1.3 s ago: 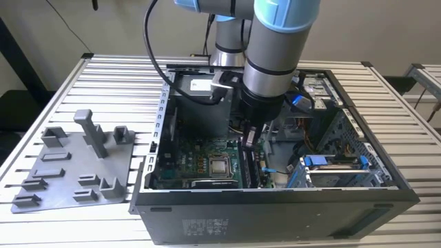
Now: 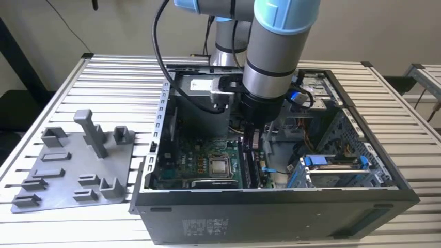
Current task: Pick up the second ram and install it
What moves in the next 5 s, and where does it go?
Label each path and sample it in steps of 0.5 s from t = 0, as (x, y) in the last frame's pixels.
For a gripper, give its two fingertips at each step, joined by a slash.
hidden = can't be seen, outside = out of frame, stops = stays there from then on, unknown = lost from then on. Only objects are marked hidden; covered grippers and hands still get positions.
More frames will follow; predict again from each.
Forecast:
gripper: (248, 150)/(248, 150) (248, 150)/(248, 150) (248, 151)/(248, 151) (248, 152)/(248, 152) (248, 155)/(248, 155) (248, 157)/(248, 157) (247, 159)/(247, 160) (247, 160)/(247, 160) (248, 155)/(248, 155) (249, 151)/(249, 151) (250, 147)/(250, 147)

